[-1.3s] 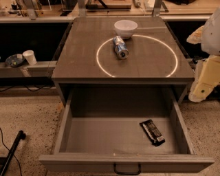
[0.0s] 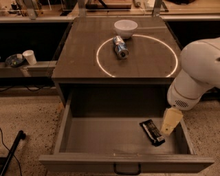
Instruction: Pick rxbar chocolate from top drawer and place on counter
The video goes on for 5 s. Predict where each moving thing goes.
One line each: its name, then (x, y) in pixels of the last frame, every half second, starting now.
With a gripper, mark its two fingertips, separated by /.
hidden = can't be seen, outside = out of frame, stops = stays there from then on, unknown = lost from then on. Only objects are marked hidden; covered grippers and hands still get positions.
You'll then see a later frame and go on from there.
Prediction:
black rxbar chocolate bar: (152, 133) (152, 133) (152, 133) (152, 133) (152, 133) (152, 133) (153, 131) (154, 129) (154, 128) (161, 112) (169, 95)
robot gripper with yellow fingers: (164, 135)/(166, 112) (163, 137)/(165, 113) (154, 139)/(159, 117) (145, 140)/(153, 120) (143, 140)/(153, 121) (142, 139)/(154, 123) (144, 137)/(154, 124) (149, 133)/(154, 126) (151, 132)/(155, 127) (159, 116)/(161, 109) (166, 100)/(168, 92)

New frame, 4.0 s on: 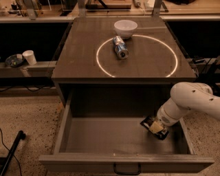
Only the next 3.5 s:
black rxbar chocolate bar: (154, 128) (161, 112) (169, 95) (172, 80) (170, 64) (163, 58) (156, 54) (158, 54)
robot gripper with yellow fingers: (151, 132)/(155, 127) (159, 116)/(161, 109) (166, 100)/(168, 92) (170, 84)/(172, 76) (167, 68)/(169, 61) (160, 61)/(163, 55) (151, 57)/(155, 52) (153, 56)/(156, 51)

